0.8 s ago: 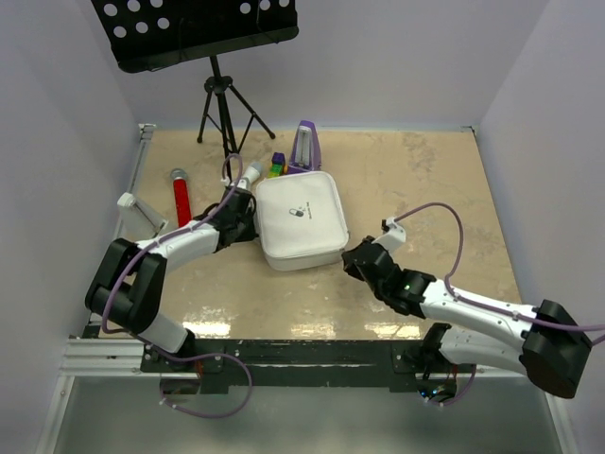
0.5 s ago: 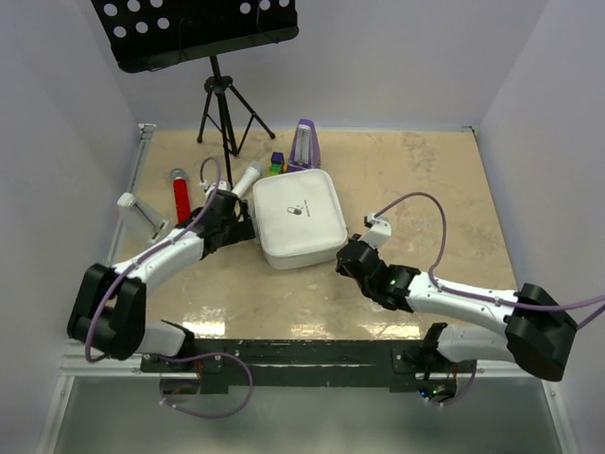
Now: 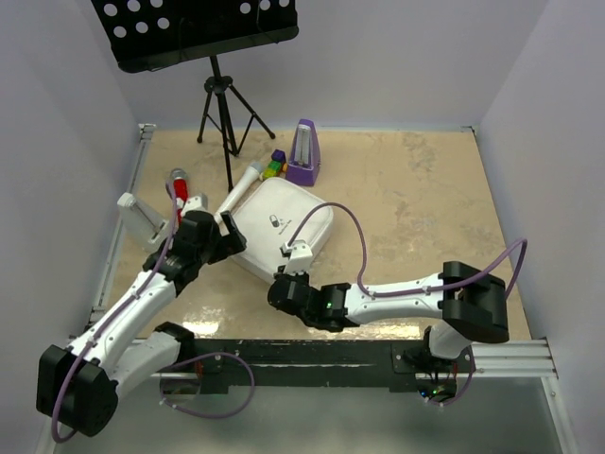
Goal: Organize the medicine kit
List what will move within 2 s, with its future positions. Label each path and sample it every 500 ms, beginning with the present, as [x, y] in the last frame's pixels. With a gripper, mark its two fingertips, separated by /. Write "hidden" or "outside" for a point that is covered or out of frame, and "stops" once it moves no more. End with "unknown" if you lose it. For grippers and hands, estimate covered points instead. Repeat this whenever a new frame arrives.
white zippered medicine case: [280, 228] [284, 232] [298, 237] stops
robot's left gripper: [215, 250]/[244, 239] [231, 249]/[253, 242] [236, 250]/[263, 242] [199, 236]/[230, 225] [190, 243]/[221, 231]
robot's right gripper: [277, 285]/[277, 285] [293, 288]/[294, 288] [304, 293]/[315, 295] [311, 260]/[340, 263] [344, 231]/[375, 239]

